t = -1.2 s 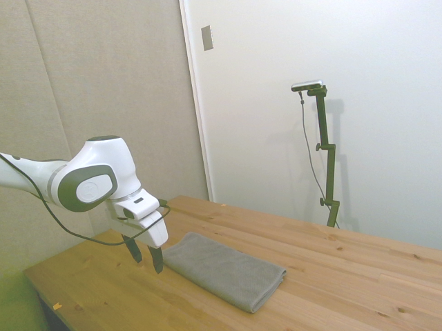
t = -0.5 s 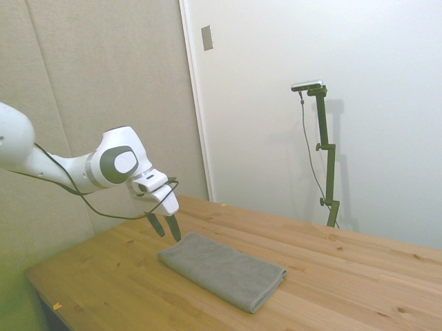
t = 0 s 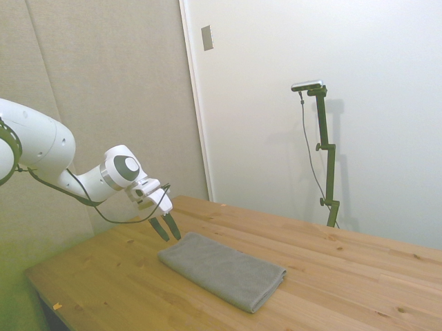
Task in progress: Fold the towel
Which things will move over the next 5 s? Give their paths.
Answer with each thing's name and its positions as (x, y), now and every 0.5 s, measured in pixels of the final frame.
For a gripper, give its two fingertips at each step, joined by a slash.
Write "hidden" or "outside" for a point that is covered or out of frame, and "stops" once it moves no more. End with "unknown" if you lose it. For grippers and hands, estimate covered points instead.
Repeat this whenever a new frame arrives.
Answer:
gray towel: (224, 270) (224, 270) (224, 270) (224, 270) (224, 270) (224, 270) (224, 269) (223, 265) (225, 262) (236, 270) (247, 278)
gripper: (178, 237)/(168, 238) (181, 241)/(172, 244) (184, 244)/(175, 246) (188, 245)/(179, 247) (190, 246)/(180, 247) (188, 246)/(182, 246) (186, 245)/(184, 245) (185, 234)/(185, 234) (198, 217)/(198, 217) (225, 228)/(225, 228) (247, 253)/(247, 253)

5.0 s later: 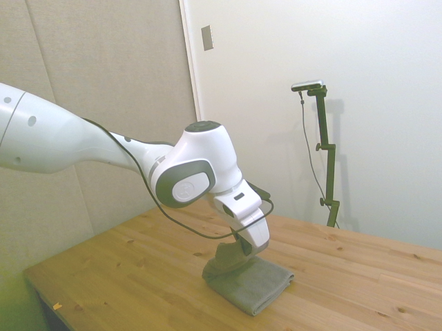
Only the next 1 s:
gripper: (247, 253)/(247, 253) (255, 261)/(251, 257) (247, 265)/(236, 254)

